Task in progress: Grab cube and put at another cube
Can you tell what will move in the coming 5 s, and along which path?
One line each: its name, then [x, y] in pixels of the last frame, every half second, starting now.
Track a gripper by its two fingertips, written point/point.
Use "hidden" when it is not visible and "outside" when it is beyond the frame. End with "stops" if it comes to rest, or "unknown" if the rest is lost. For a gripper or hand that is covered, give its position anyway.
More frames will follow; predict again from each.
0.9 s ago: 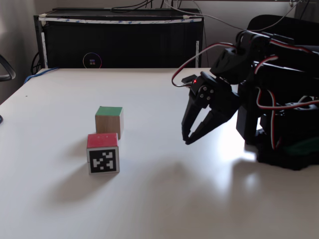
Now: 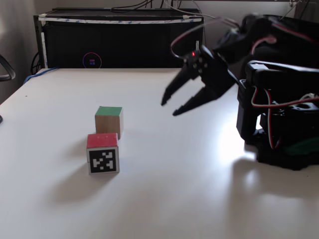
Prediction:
wooden cube with green top: [110, 123] [110, 123] [110, 123] [110, 123] [110, 123] [110, 123] [110, 121] [109, 105] [118, 97] [114, 107] [103, 120]
gripper: [174, 117]/[166, 111] [155, 91]/[129, 78] [142, 89]/[109, 83] [132, 105]/[101, 104] [124, 120]/[95, 119] [122, 125]/[93, 124] [122, 125]/[102, 124] [120, 112]/[99, 110] [136, 97]/[109, 93] [130, 116]/[101, 113] [118, 124]/[90, 122]

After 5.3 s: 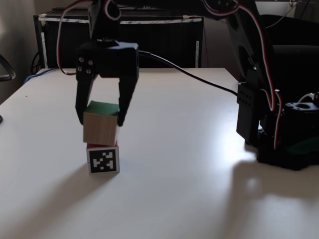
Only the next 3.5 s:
gripper: [117, 127]/[89, 125] [115, 127]/[88, 125] [116, 129]/[88, 128] [115, 130]/[76, 128] [139, 90]/[93, 80] [175, 59]/[142, 30] [179, 115]/[167, 104] [184, 133]/[184, 133]

